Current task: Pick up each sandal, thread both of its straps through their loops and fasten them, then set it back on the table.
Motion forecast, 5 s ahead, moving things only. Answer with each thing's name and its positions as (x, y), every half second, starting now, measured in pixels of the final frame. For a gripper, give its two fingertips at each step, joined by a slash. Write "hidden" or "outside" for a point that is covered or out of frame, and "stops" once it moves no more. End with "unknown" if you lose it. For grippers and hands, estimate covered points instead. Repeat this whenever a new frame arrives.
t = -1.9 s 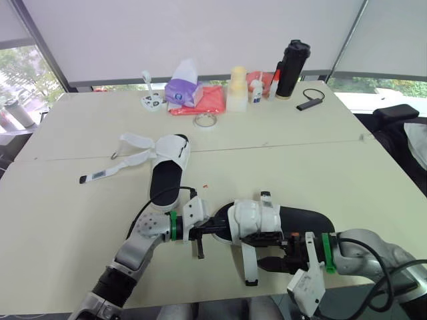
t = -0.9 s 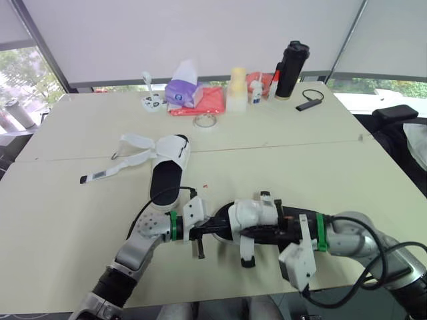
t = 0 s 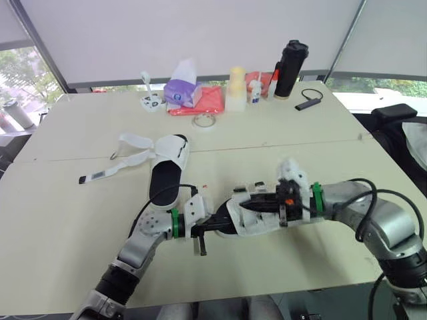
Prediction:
white sandal with black insole: (273, 215) (273, 215) (273, 215) (273, 215) (273, 215) (271, 214) (268, 212) (264, 211) (268, 203) (285, 185) (302, 168)
left gripper: (233, 220)/(232, 225) (233, 221)/(232, 225) (233, 221)/(232, 225) (234, 221)/(232, 225) (234, 220)/(232, 225) (230, 217)/(229, 221) (221, 209)/(219, 213) (213, 202)/(210, 205) (208, 197)/(205, 200) (209, 195)/(206, 198) (210, 193)/(208, 196)
right gripper: (239, 204)/(243, 199) (237, 205)/(246, 181) (240, 195)/(252, 173) (247, 187)/(258, 166) (274, 195)/(279, 168) (284, 200)/(285, 173) (267, 199)/(269, 184) (249, 198)/(252, 195) (247, 189)/(250, 192) (267, 168)/(270, 168) (286, 146)/(290, 145)

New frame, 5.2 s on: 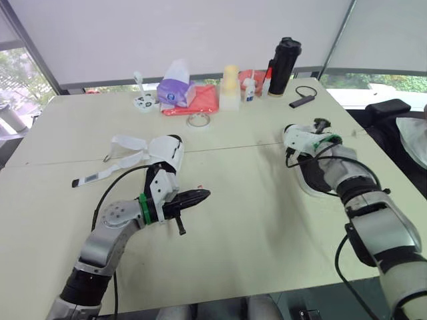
white sandal with black insole: (309, 161) (306, 173) (305, 169) (310, 161) stops
left gripper: (211, 192)/(208, 195) (211, 193)/(208, 196) (212, 191)/(209, 194) (211, 192)/(208, 195) (204, 183)/(201, 186) (177, 151)/(177, 155) (151, 133)/(163, 152) (151, 136)/(167, 163) (160, 140)/(173, 162) (165, 136)/(173, 151) (179, 145)/(180, 149)
right gripper: (294, 138)/(298, 135) (294, 151)/(297, 147) (293, 150)/(297, 142) (299, 151)/(305, 133) (274, 178)/(278, 151) (244, 193)/(247, 164) (233, 191)/(239, 164) (230, 187)/(237, 162) (229, 184)/(238, 159) (230, 181)/(240, 157) (230, 179)/(241, 155)

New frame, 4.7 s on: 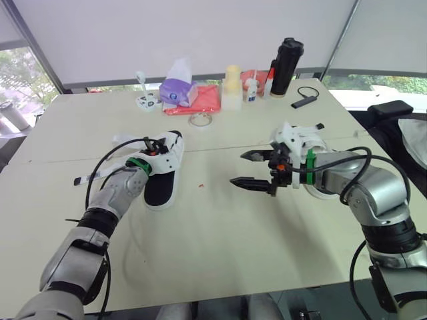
white sandal with black insole: (163, 169) (176, 179) (204, 207) (196, 230) (204, 226) (199, 226) stops
left gripper: (167, 139)/(169, 143) (187, 149)/(187, 153) (234, 192)/(230, 195) (226, 228)/(223, 229) (232, 222)/(228, 224) (227, 207)/(207, 229) (195, 190)/(182, 219) (180, 186)/(177, 212) (172, 172)/(179, 194) (179, 172)/(183, 187) (190, 187)/(187, 193)
right gripper: (230, 181)/(240, 156) (231, 178)/(242, 154) (256, 176)/(268, 153) (264, 218)/(268, 186) (259, 215)/(264, 183) (256, 214)/(262, 183) (256, 213)/(261, 182) (256, 220)/(261, 189) (251, 221)/(255, 207) (246, 220)/(248, 221) (242, 222)/(244, 227)

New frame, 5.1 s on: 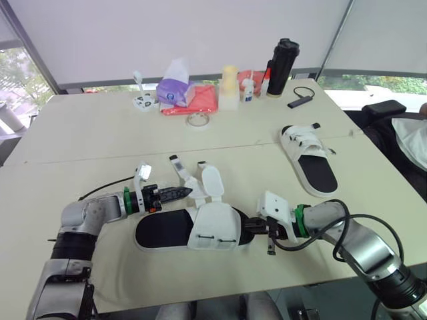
left gripper: (193, 190)/(187, 195) (198, 167)/(191, 181) (193, 159)/(187, 176) (190, 157)/(185, 170) (189, 168)/(187, 172) (201, 198)/(198, 202) (210, 224)/(206, 228) (209, 240)/(205, 243) (211, 257)/(200, 265) (205, 263)/(188, 281) (195, 258)/(186, 277)

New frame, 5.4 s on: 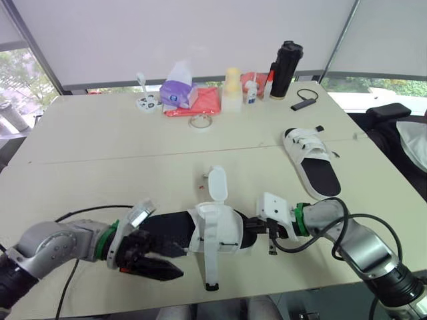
white sandal with black insole: (199, 229) (199, 229) (199, 227) (199, 225) (199, 223) (198, 221) (199, 220) (203, 222) stops
left gripper: (187, 253)/(184, 274) (206, 260)/(211, 283) (213, 257)/(222, 279) (212, 243)/(216, 255) (211, 229)/(209, 232) (204, 209)/(202, 212) (203, 205)/(200, 209) (205, 202)/(203, 206) (214, 206)/(211, 209) (217, 211)/(214, 215) (218, 215)/(215, 218)
right gripper: (244, 223)/(245, 228) (244, 225)/(245, 230) (243, 226)/(244, 231) (241, 226)/(242, 231) (239, 225)/(240, 231) (235, 233)/(236, 239) (235, 223)/(237, 228) (246, 225)/(247, 231) stops

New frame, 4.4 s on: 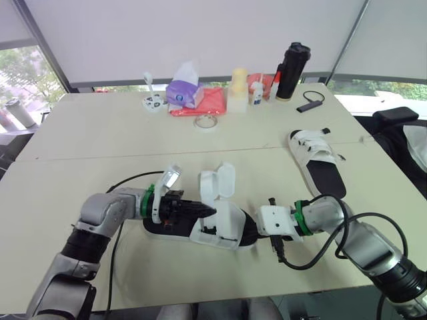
left gripper: (217, 211)/(213, 214) (218, 215)/(214, 217) (219, 218)/(215, 221) (215, 220)/(211, 228) (208, 221)/(202, 239) (201, 222)/(194, 250) (187, 235)/(178, 265) (193, 251)/(189, 281) (203, 250)/(206, 271) (207, 255)/(208, 266) (212, 248)/(210, 253)

